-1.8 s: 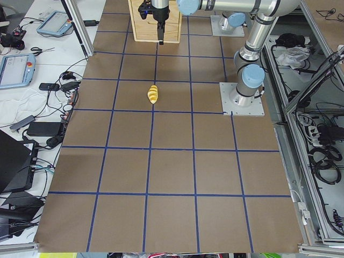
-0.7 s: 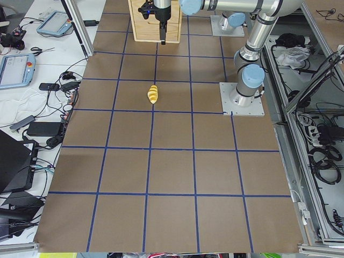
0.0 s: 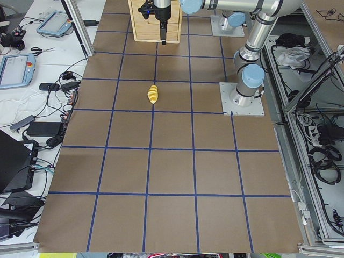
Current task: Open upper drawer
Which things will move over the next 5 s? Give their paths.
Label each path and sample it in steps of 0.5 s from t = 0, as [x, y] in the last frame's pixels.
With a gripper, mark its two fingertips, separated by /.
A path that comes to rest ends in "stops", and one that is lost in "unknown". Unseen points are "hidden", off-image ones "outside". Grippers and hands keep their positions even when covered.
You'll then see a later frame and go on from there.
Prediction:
black robot gripper: [164, 45]/[164, 41] [163, 45]/[163, 41] [162, 44]/[162, 41] [159, 38]/[159, 35] [155, 31]/[155, 28] [153, 27]/[153, 24] stops

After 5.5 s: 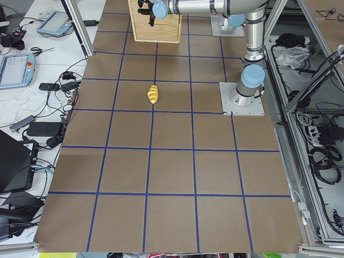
black robot gripper: [152, 26]/[152, 24] [151, 27]/[151, 25] [150, 28]/[150, 26] [150, 30]/[150, 27] [149, 31]/[149, 29] [147, 33]/[147, 30] [147, 34]/[147, 31] [146, 34]/[146, 31] stops

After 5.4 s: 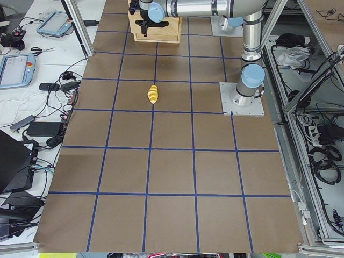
black robot gripper: [145, 37]/[145, 34] [145, 37]/[145, 35] [145, 38]/[145, 35] [145, 39]/[145, 36] [145, 40]/[145, 37] [146, 39]/[146, 36] [148, 37]/[148, 34] [152, 37]/[152, 34] [157, 38]/[157, 35] [161, 42]/[161, 39] [163, 45]/[163, 41]

